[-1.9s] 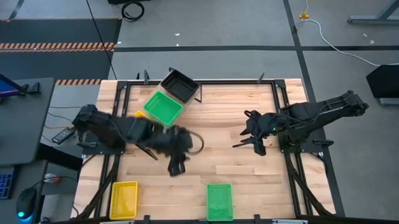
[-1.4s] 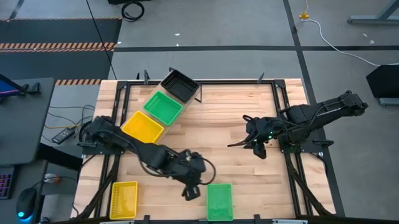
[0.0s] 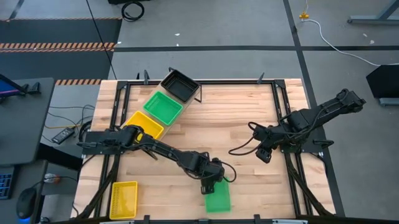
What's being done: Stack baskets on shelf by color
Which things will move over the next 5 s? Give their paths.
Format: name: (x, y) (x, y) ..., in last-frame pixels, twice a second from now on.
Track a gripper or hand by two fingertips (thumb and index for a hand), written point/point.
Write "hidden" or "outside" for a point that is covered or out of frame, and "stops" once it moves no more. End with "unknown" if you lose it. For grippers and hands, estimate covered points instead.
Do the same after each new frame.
green plastic basket: (217, 194) (204, 169) (195, 156) (195, 156) (195, 156) (195, 156) (195, 156) (195, 156) (195, 156) (196, 156) (199, 155)
robot's left gripper: (211, 172)/(212, 179) (191, 150)/(194, 156) (214, 150)/(213, 157) (201, 153)/(198, 160) (190, 160)/(190, 161) (189, 156)/(189, 156) (182, 150)/(182, 150) (161, 146)/(161, 147) (180, 160)/(177, 163) (187, 158)/(179, 164) (195, 158)/(189, 163)
robot's right gripper: (256, 154)/(258, 149) (257, 154)/(259, 149) (257, 154)/(259, 149) (258, 157)/(260, 153) (260, 159)/(262, 154) stops

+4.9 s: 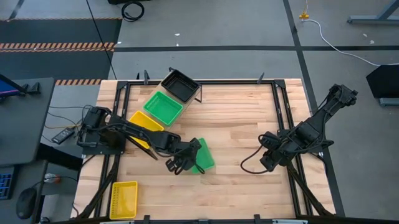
green plastic basket: (199, 156) (201, 154) (201, 154) (201, 154) (202, 154) (203, 153) (203, 153) (203, 153) (211, 150) (209, 138) (201, 122)
robot's left gripper: (195, 158)/(189, 163) (195, 162)/(195, 162) (200, 152)/(200, 152) (191, 157)/(188, 160) (197, 154)/(192, 161) (196, 163)/(196, 163) (195, 164)/(194, 165) (199, 158)/(193, 164) (203, 160)/(202, 161) (200, 146)/(200, 146) (195, 132)/(195, 132)
robot's right gripper: (260, 161)/(263, 156) (261, 162)/(264, 157) (259, 160)/(262, 156) (255, 154)/(258, 150) (255, 157)/(257, 153) (256, 158)/(258, 153) (255, 158)/(257, 153) (252, 158)/(255, 154) stops

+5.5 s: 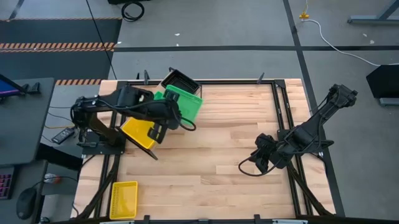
green plastic basket: (182, 105) (173, 95) (174, 98) (166, 100) (164, 103) stops
robot's left gripper: (177, 117)/(177, 118) (168, 107)/(168, 107) (168, 109)/(168, 110) (159, 108)/(159, 108) (157, 113)/(157, 113) (157, 115)/(156, 117) (159, 104)/(157, 109) (149, 138)/(146, 143) (138, 155)/(140, 160) (133, 178)/(138, 181) (133, 195)/(139, 196)
robot's right gripper: (249, 160)/(251, 155) (250, 162)/(252, 158) (250, 162)/(252, 158) (251, 163)/(253, 159) (251, 163)/(253, 159) (251, 163)/(253, 158) (251, 163)/(253, 159) (250, 161)/(252, 157) (249, 163)/(251, 158) (251, 167)/(253, 162) (257, 174)/(257, 169)

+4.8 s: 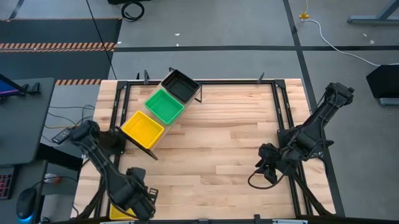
yellow plastic basket: (123, 200) (123, 200) (124, 200) (125, 199) (125, 195) (130, 179) (144, 173) (156, 164) (162, 148) (160, 134) (151, 131)
robot's left gripper: (132, 192)/(138, 194) (136, 198)/(142, 199) (134, 201)/(139, 202) (134, 196)/(139, 197) (139, 198)/(139, 198) (140, 189)/(141, 189) (150, 184)/(150, 184) (163, 174)/(163, 174) (169, 164)/(169, 164) (165, 144)/(165, 144) (149, 138)/(149, 138)
robot's right gripper: (255, 172)/(256, 166) (258, 176)/(259, 170) (264, 182)/(264, 177) (264, 183)/(264, 177) (264, 182)/(264, 177) (260, 178)/(260, 173) (260, 179)/(261, 173) (260, 178)/(260, 173) (258, 176)/(259, 171) (255, 172)/(256, 167) (253, 170)/(255, 165)

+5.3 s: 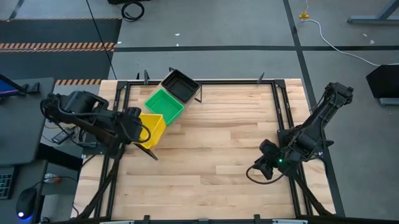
robot's left gripper: (142, 141)/(142, 141) (138, 137)/(138, 138) (136, 138)/(135, 138) (135, 137)/(134, 138) (135, 136)/(133, 139) (137, 133)/(133, 140) (137, 131)/(134, 138) (137, 119)/(135, 126) (116, 91)/(116, 91) (115, 98)/(115, 98) (111, 117)/(111, 117)
robot's right gripper: (253, 168)/(255, 163) (251, 164)/(254, 160) (250, 162)/(253, 159) (250, 162)/(253, 159) (250, 163)/(253, 159) (252, 167)/(255, 164) (254, 169)/(257, 166) (250, 167)/(253, 164) (251, 134)/(251, 132) (272, 108)/(272, 108) (286, 90)/(286, 90)

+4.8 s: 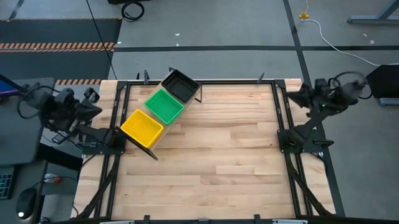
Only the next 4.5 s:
human hand: outside outside outside outside outside outside outside outside (6, 217)/(16, 198) (10, 206)/(21, 192)
robot's left gripper: (104, 109)/(104, 110) (116, 117)/(116, 117) (115, 127)/(115, 127) (124, 136)/(124, 136) (133, 139)/(133, 139) (139, 136)/(138, 137) stops
robot's right gripper: (283, 96)/(283, 96) (274, 102)/(274, 102) (267, 117)/(267, 117) (262, 122)/(262, 121) stops

